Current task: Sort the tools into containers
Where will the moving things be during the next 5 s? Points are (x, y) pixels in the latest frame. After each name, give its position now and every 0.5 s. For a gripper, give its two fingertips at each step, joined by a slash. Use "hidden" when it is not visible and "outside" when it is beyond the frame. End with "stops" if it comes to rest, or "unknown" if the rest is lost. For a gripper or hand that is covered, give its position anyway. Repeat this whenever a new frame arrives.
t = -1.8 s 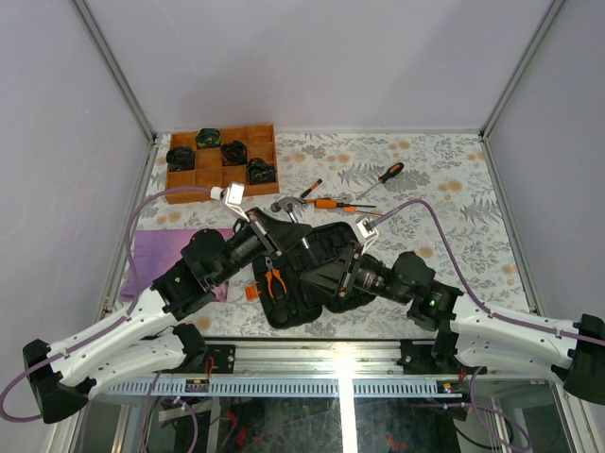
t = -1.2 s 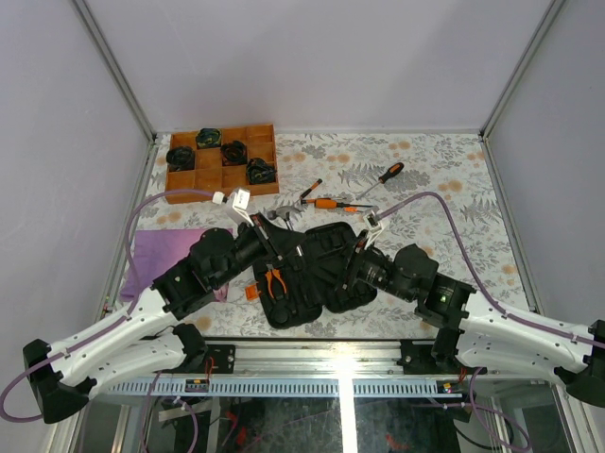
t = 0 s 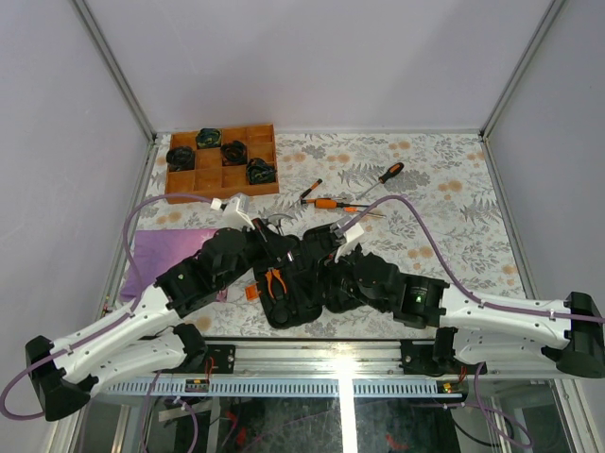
claw hammer: (291, 258) (292, 258) (294, 259) (296, 265) (298, 273) stops
robot's left gripper: (292, 241)/(294, 240) (293, 241)/(294, 240) (288, 242)/(297, 239) (262, 258)/(279, 252) (241, 274)/(258, 264) (240, 277)/(259, 266) (241, 278)/(260, 267) (242, 279)/(261, 267) (243, 280)/(263, 270) (244, 266)/(267, 258) (241, 265)/(265, 258)
robot's right gripper: (292, 274)/(311, 262) (292, 278)/(303, 271) (296, 276)/(299, 275) (306, 269)/(309, 269) (296, 286)/(300, 286) (289, 284)/(292, 284) (288, 284)/(291, 285) (284, 283)/(293, 285) (287, 275)/(301, 276) (288, 264)/(293, 264) (291, 273)/(294, 273)

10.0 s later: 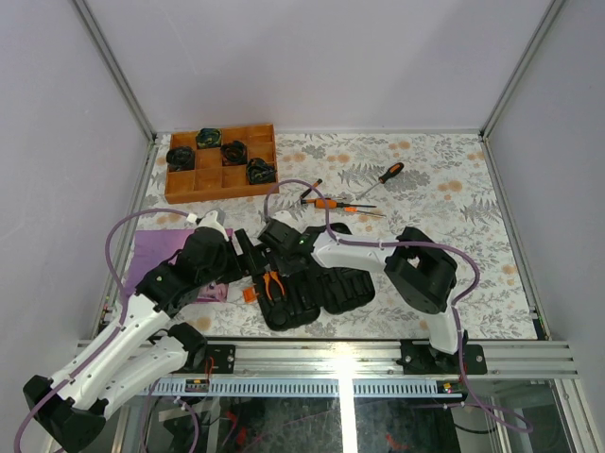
robot's left gripper: (242, 267)/(266, 260) (242, 274)/(266, 266) (247, 278)/(271, 269) (250, 277)/(274, 269) (258, 269)/(281, 262) (253, 244)/(278, 237) (242, 230)/(270, 225) (238, 233)/(269, 229) (236, 235)/(267, 231) (236, 236)/(267, 232) (229, 239)/(260, 235)
robot's right gripper: (288, 272)/(288, 272) (287, 268)/(295, 265) (322, 274)/(330, 271) (318, 288)/(323, 287) (318, 290)/(324, 288) (340, 261)/(349, 259) (361, 238)/(376, 236) (356, 220)/(372, 217) (333, 212)/(348, 204) (323, 205)/(335, 194) (323, 213)/(332, 201)

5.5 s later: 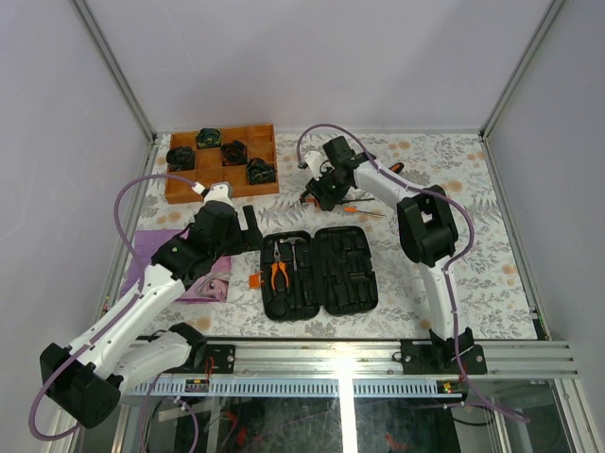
large orange-handled screwdriver: (340, 201) (341, 202) (341, 204) (344, 202) (350, 195) (359, 192) (365, 208) (342, 213) (346, 216) stops
slim orange-tipped tool: (364, 212) (364, 212) (364, 212) (364, 214) (363, 216) (363, 216) (363, 230) (402, 278) stops
robot's right gripper: (322, 209)/(330, 198) (323, 208)/(330, 198) (325, 207)/(330, 199) (331, 209)/(335, 203) (340, 190)/(344, 184) (358, 182)/(363, 178) (369, 178)/(373, 176) (375, 178)/(381, 175) (342, 199)/(357, 191) (341, 198)/(358, 192) (338, 203)/(352, 200)

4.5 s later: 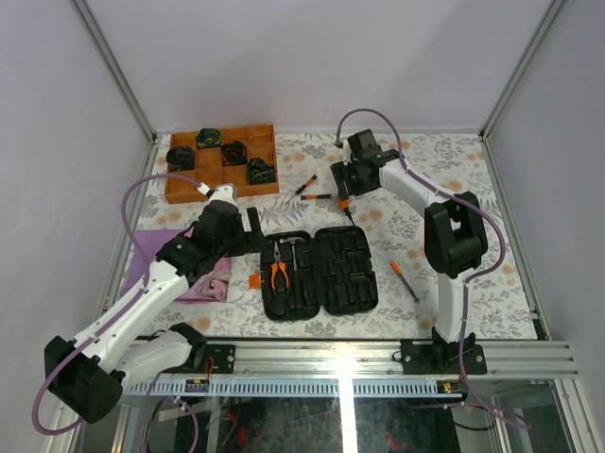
large orange-handled screwdriver: (349, 216) (349, 216) (352, 217) (361, 214) (367, 220) (363, 232) (336, 252) (334, 251) (335, 245) (330, 247) (328, 246)
robot's left gripper: (231, 241)/(262, 237) (231, 241)/(262, 237) (231, 241)/(262, 237) (231, 241)/(262, 237) (232, 242)/(263, 237) (250, 266)/(278, 261) (257, 279)/(284, 274) (258, 280)/(285, 275) (280, 261)/(307, 263) (316, 269)/(333, 276) (326, 273)/(327, 273)
robot's right gripper: (341, 198)/(357, 192) (338, 203)/(352, 199) (340, 207)/(349, 205) (346, 205)/(354, 203) (367, 192)/(376, 189) (355, 218)/(362, 217) (325, 237)/(332, 237) (323, 237)/(330, 238) (330, 228)/(336, 230) stops

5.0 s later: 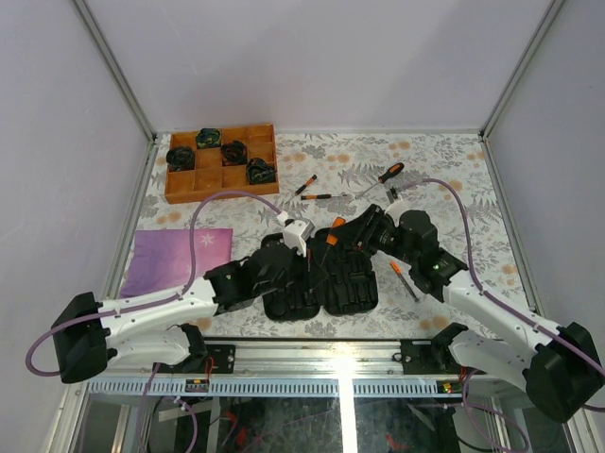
large orange-handled screwdriver: (328, 246) (309, 235) (301, 231) (306, 239) (312, 258) (315, 267) (317, 266) (321, 263) (342, 244) (345, 257) (341, 261)
robot's left gripper: (326, 273)/(327, 273) (308, 263)/(309, 263) (294, 247)/(295, 248) (291, 242)/(292, 243) (294, 245)/(294, 246) (299, 249)/(299, 249) (302, 250)/(301, 251) (301, 248)/(299, 255) (295, 239)/(295, 259) (263, 213)/(290, 238) (251, 234)/(286, 234)
robot's right gripper: (330, 230)/(335, 234) (345, 225)/(362, 221) (357, 232)/(378, 221) (360, 242)/(380, 232) (347, 249)/(363, 239) (328, 265)/(339, 255) (318, 285)/(328, 275) (322, 276)/(327, 271) (342, 261)/(350, 258) (344, 271)/(352, 269) (338, 273)/(345, 272)

